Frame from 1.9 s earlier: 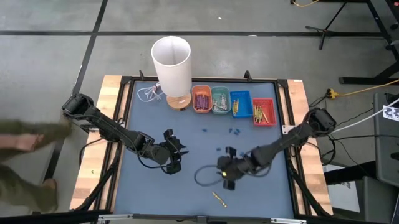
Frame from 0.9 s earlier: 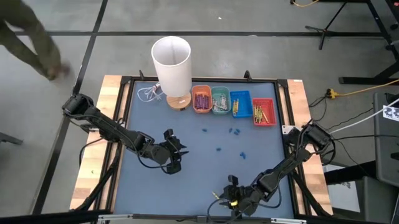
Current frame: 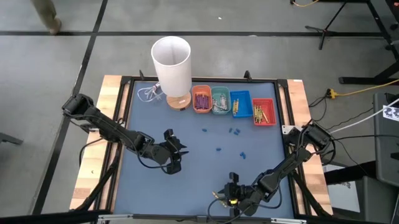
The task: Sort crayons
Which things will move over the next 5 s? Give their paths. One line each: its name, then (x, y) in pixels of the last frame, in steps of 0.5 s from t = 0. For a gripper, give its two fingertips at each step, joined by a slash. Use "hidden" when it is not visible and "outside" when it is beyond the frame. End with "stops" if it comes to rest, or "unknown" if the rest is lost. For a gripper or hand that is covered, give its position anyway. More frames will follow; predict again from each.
robot's right gripper: (218, 199)/(218, 193) (217, 196)/(218, 190) (216, 197)/(216, 191) (213, 199)/(214, 193) (213, 195)/(214, 192) (213, 199)/(213, 198) (210, 200)/(211, 196) (211, 203)/(212, 199) (213, 212)/(214, 207) (217, 216)/(218, 212) (220, 205)/(222, 200)

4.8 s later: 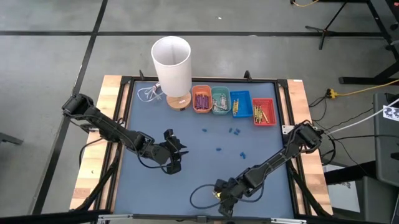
robot's right gripper: (221, 207)/(222, 203) (217, 194)/(219, 189) (215, 197)/(217, 192) (214, 198)/(216, 193) (214, 198)/(216, 193) (215, 195)/(215, 194) (219, 183)/(219, 183) (232, 144)/(233, 143) (239, 106)/(240, 106) (240, 99)/(240, 98) (241, 98)/(242, 98)

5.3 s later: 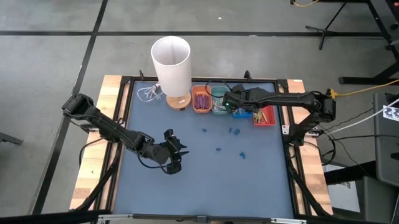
robot's left gripper: (188, 149)/(189, 152) (191, 147)/(192, 151) (195, 136)/(195, 137) (178, 122)/(178, 122) (171, 120)/(171, 120) (166, 119)/(166, 119) (165, 120)/(165, 120) (164, 125)/(164, 125) stops
robot's right gripper: (239, 98)/(243, 97) (244, 103)/(246, 102) (249, 102)/(249, 102) (258, 107)/(258, 107) (250, 131)/(250, 131) (247, 137)/(247, 137) (247, 138)/(247, 138) (246, 139)/(246, 139) (246, 139)/(246, 139) (246, 139)/(246, 139) (249, 137)/(249, 137)

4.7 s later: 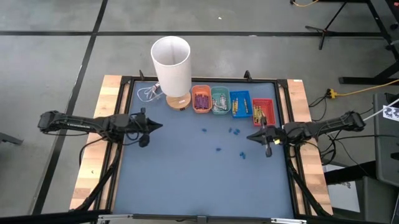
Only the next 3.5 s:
robot's left gripper: (163, 126)/(163, 126) (162, 126)/(162, 126) (159, 123)/(159, 123) (157, 121)/(157, 121) stops
robot's right gripper: (247, 139)/(247, 139) (250, 136)/(250, 135) (252, 134)/(252, 134) (251, 130)/(251, 130) stops

